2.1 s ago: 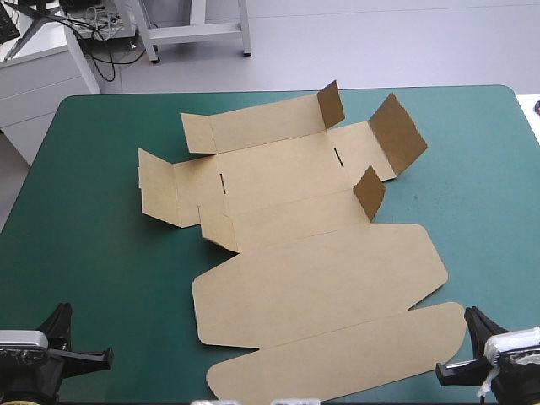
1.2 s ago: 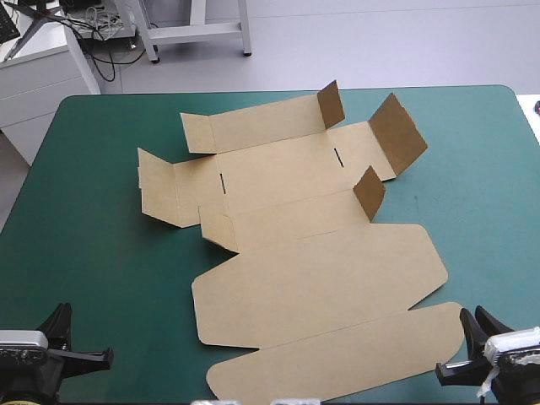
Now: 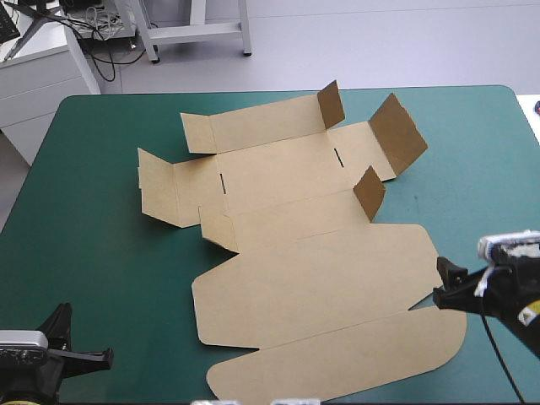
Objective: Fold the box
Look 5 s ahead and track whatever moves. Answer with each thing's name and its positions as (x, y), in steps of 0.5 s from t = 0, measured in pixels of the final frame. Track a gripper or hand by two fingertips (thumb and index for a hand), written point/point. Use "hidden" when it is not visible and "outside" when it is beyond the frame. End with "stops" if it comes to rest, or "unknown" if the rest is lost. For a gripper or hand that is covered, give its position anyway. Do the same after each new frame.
brown cardboard box: (304, 243) (304, 243) (304, 243) (304, 243) (317, 248) (312, 251) (290, 251) (271, 250) stops
right gripper: (440, 258)/(494, 255) (413, 177)/(456, 171) (384, 173)/(417, 170) (369, 187)/(386, 184) (366, 189)/(372, 190) (343, 182)/(347, 183) (306, 175)/(308, 172) (279, 168)/(279, 164) (278, 168)/(279, 158) (279, 171)/(284, 147) (306, 140)/(326, 118)

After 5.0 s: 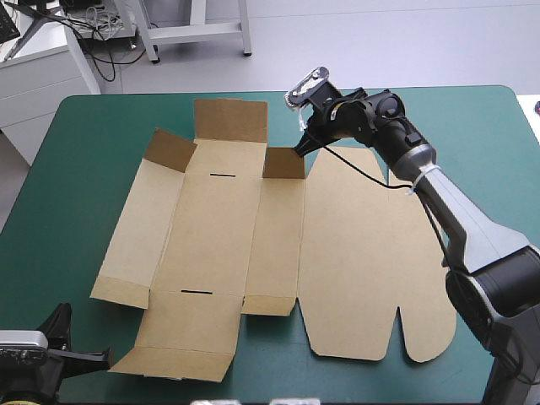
left gripper: (62, 304)/(68, 304) (59, 304)/(70, 304) (43, 294)/(75, 294) (35, 284)/(81, 285) (73, 268)/(95, 274) (112, 252)/(109, 264) (126, 247)/(119, 258) (132, 246)/(126, 253) (138, 244)/(133, 248) (151, 218)/(147, 221) (164, 195)/(160, 197)
right gripper: (306, 140)/(327, 118) (371, 148)/(403, 135) (405, 190)/(444, 182) (433, 228)/(477, 224) (431, 242)/(476, 236) (428, 256)/(475, 248) (428, 261)/(475, 252) (428, 262)/(475, 253) (428, 263)/(475, 254) (427, 267)/(474, 257) (425, 269)/(473, 259)
hand on the left: outside outside outside outside outside outside outside outside outside (316, 8)/(321, 13) (53, 68)/(60, 76)

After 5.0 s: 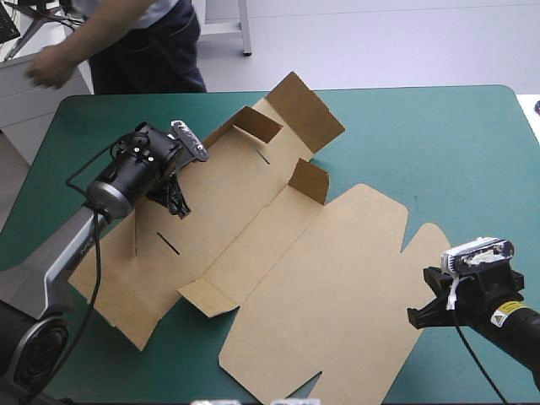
brown cardboard box: (274, 255) (276, 262) (293, 270) (288, 279) (281, 282) (284, 286) stops
left gripper: (165, 193)/(161, 195) (183, 164)/(180, 163) (213, 163)/(211, 161) (227, 175)/(224, 173) (224, 179)/(220, 178) (231, 182)/(225, 182) stops
right gripper: (425, 269)/(472, 259) (424, 271)/(472, 261) (424, 273)/(472, 262) (424, 273)/(472, 262) (427, 270)/(474, 260) (439, 264)/(486, 258) (419, 249)/(467, 246) (399, 172)/(443, 170) (398, 145)/(438, 145) (400, 160)/(439, 163) (403, 184)/(435, 185)

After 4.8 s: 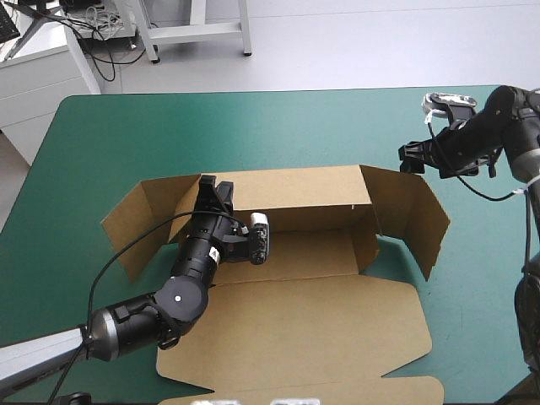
brown cardboard box: (283, 287) (282, 287) (280, 287) (278, 288) (278, 288) (277, 287) (271, 284) (269, 282) (273, 283) stops
right gripper: (408, 173)/(445, 175) (397, 198)/(422, 197) (386, 222)/(399, 219) (375, 242)/(377, 236) (350, 247)/(351, 241) (338, 243)/(363, 228) (339, 226)/(372, 214) (342, 225)/(371, 215) (321, 257)/(359, 240) (327, 283)/(366, 265) (352, 254)/(396, 241)
hand on the right: outside outside outside (27, 141)/(32, 152) (101, 116)/(102, 126) (194, 66)/(193, 76) (309, 2)/(305, 9) (372, 2)/(366, 7) outside outside outside

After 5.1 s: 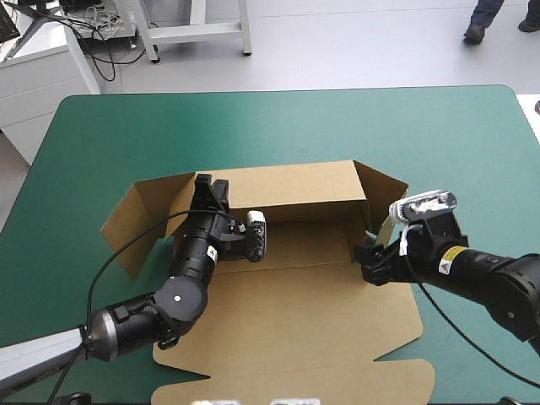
right gripper: (356, 250)/(400, 238) (383, 162)/(431, 158) (395, 142)/(441, 141) (397, 163)/(438, 164) (398, 185)/(436, 187) (394, 207)/(423, 205) (374, 223)/(399, 214) (354, 230)/(379, 218) (336, 227)/(365, 214) (326, 216)/(358, 203) (334, 213)/(364, 201)

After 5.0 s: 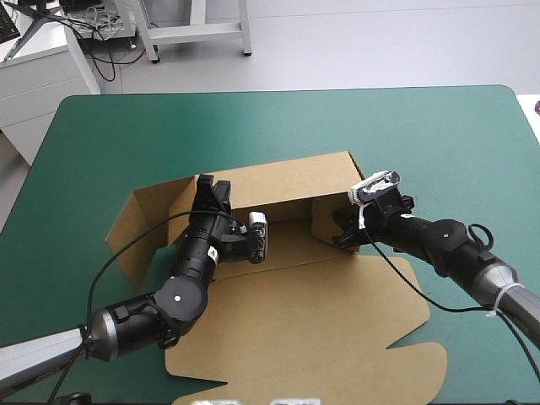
brown cardboard box: (279, 279) (283, 278) (295, 268) (302, 253) (304, 239) (303, 238) (303, 238) (300, 241) (300, 245) (300, 261) (306, 273)
left gripper: (228, 182)/(222, 181) (229, 181)/(224, 181) (229, 177)/(224, 187) (242, 186)/(237, 201) (256, 198)/(250, 216) (219, 184)/(214, 199) (110, 141)/(102, 151) (64, 163)/(62, 183) (68, 169)/(66, 188) stops
right gripper: (333, 213)/(364, 202) (349, 205)/(363, 199) (356, 186)/(368, 182) (363, 171)/(374, 168) (370, 162)/(379, 159) (370, 162)/(379, 159) (370, 162)/(379, 159) (368, 163)/(377, 161) (379, 159)/(387, 158) (380, 179)/(388, 179) (380, 197)/(389, 196)

